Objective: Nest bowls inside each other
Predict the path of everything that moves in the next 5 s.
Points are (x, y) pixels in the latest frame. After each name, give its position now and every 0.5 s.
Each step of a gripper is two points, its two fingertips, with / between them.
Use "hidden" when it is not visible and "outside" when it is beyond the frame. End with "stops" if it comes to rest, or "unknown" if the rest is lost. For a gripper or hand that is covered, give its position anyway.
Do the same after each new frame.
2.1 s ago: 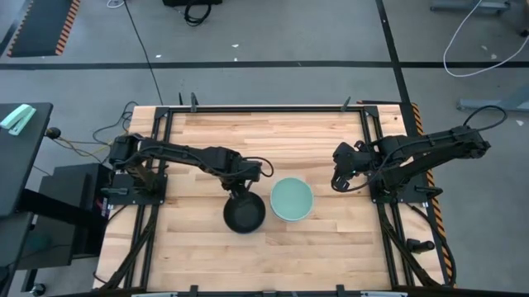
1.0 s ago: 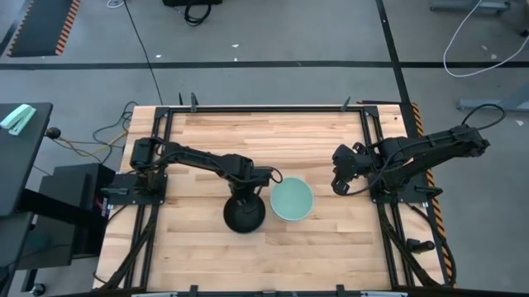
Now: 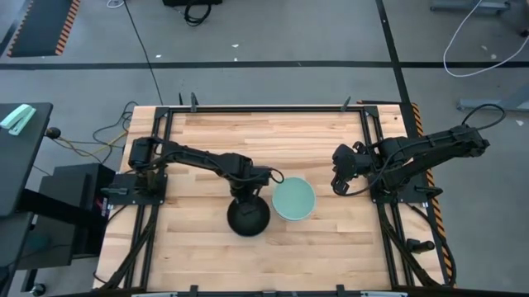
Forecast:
black bowl: (248, 215) (245, 212) (260, 200) (264, 194) (263, 193) (261, 193) (264, 198) (270, 200) stops
mint green bowl: (294, 199) (294, 199) (294, 199) (294, 199) (286, 201) (275, 204) (274, 205) (274, 205) (272, 207) stops
robot's left gripper: (242, 200)/(243, 203) (239, 197)/(240, 199) (256, 183)/(257, 185) (260, 175)/(261, 177) (256, 176)/(258, 179) (256, 177)/(257, 179) (259, 184)/(260, 186) (263, 186)/(264, 188) (261, 188)/(262, 190) (264, 192)/(265, 194) (264, 193)/(266, 197)
robot's right gripper: (333, 171)/(334, 169) (333, 170)/(334, 168) (329, 174)/(330, 174) (317, 187)/(317, 187) (305, 194)/(305, 194) (291, 191)/(291, 191) (308, 181)/(308, 181) (316, 184)/(316, 184) stops

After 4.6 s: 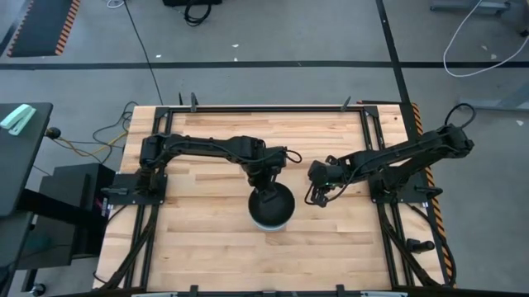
robot's left gripper: (263, 193)/(264, 195) (264, 193)/(266, 197) (270, 190)/(273, 194) (269, 190)/(271, 194) (268, 197)/(271, 201) (269, 192)/(271, 196) (269, 193)/(271, 198) (265, 194)/(270, 202) (270, 180)/(273, 188) (264, 186)/(264, 187) (268, 184)/(268, 184)

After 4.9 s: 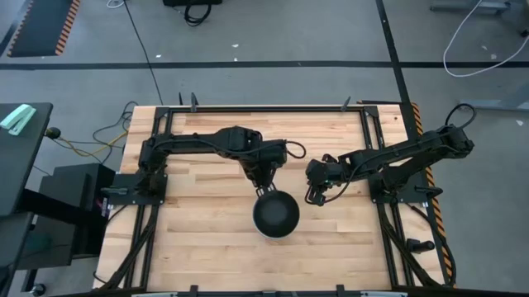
robot's left gripper: (265, 184)/(265, 185) (269, 199)/(269, 199) (271, 207)/(271, 207) (270, 193)/(270, 193) (267, 193)/(267, 193) (266, 181)/(267, 184) (262, 174)/(262, 177) (252, 172)/(252, 175) (242, 182)/(242, 186) (234, 198)/(234, 202) (239, 214)/(240, 218)
robot's right gripper: (308, 184)/(308, 183) (308, 184)/(308, 184) (308, 184)/(308, 184) (308, 184)/(308, 184) (309, 184)/(309, 184) (308, 183)/(308, 183) (308, 187)/(308, 186) (315, 196)/(315, 195) (332, 212)/(331, 211) (350, 229)/(349, 227) (356, 247)/(355, 246)

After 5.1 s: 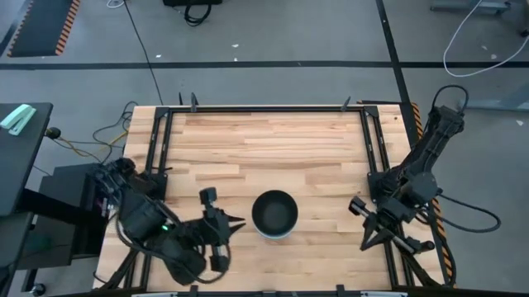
robot's left gripper: (244, 217)/(244, 221) (265, 243)/(265, 247) (235, 217)/(234, 222) (206, 177)/(206, 181) (208, 193)/(208, 197) (210, 237)/(208, 240) (194, 222)/(192, 225) (174, 204)/(172, 207) (174, 192)/(172, 195) (171, 186)/(170, 188) (176, 195)/(174, 198)
robot's right gripper: (362, 250)/(360, 249) (379, 262)/(377, 261) (378, 262)/(377, 261) (378, 262)/(376, 261) (377, 263)/(375, 262) (376, 263)/(374, 262) (380, 268)/(379, 267) (389, 249)/(387, 248) (400, 226)/(398, 225) (408, 211)/(406, 210) (405, 211)/(404, 210)

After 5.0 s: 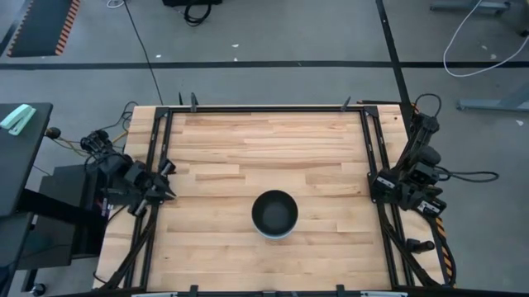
robot's left gripper: (176, 195)/(174, 198) (173, 205)/(171, 208) (177, 210)/(175, 212) (177, 211)/(176, 213) (180, 213)/(179, 215) (182, 210)/(181, 212) (170, 208)/(169, 210) (173, 210)/(171, 212) (188, 213)/(186, 216) stops
robot's right gripper: (405, 211)/(404, 210) (415, 211)/(413, 210) (411, 215)/(410, 214) (408, 217)/(406, 217) (398, 220)/(396, 220) (388, 217)/(387, 216) (383, 215)/(382, 214) (384, 215)/(382, 215) (370, 228)/(369, 227) (365, 235)/(364, 234) (353, 228)/(352, 227)

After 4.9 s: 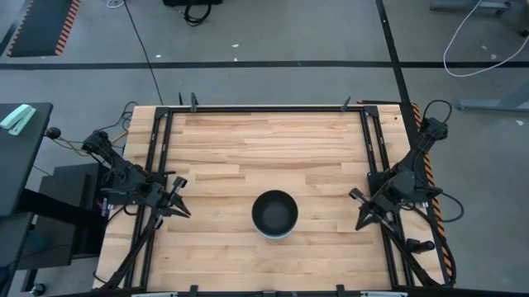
robot's left gripper: (191, 216)/(190, 218) (195, 210)/(194, 212) (195, 209)/(194, 211) (195, 210)/(194, 211) (194, 212)/(193, 214) (194, 212)/(193, 214) (194, 212)/(193, 214) (194, 211)/(193, 214) (199, 202)/(198, 204) (200, 201)/(199, 202) (206, 192)/(205, 194)
robot's right gripper: (356, 231)/(356, 230) (334, 203)/(334, 202) (337, 172)/(337, 171) (348, 169)/(348, 168) (364, 177)/(363, 176) (346, 178)/(346, 177) (335, 176)/(334, 175) (331, 163)/(331, 162) (327, 154)/(328, 153) stops

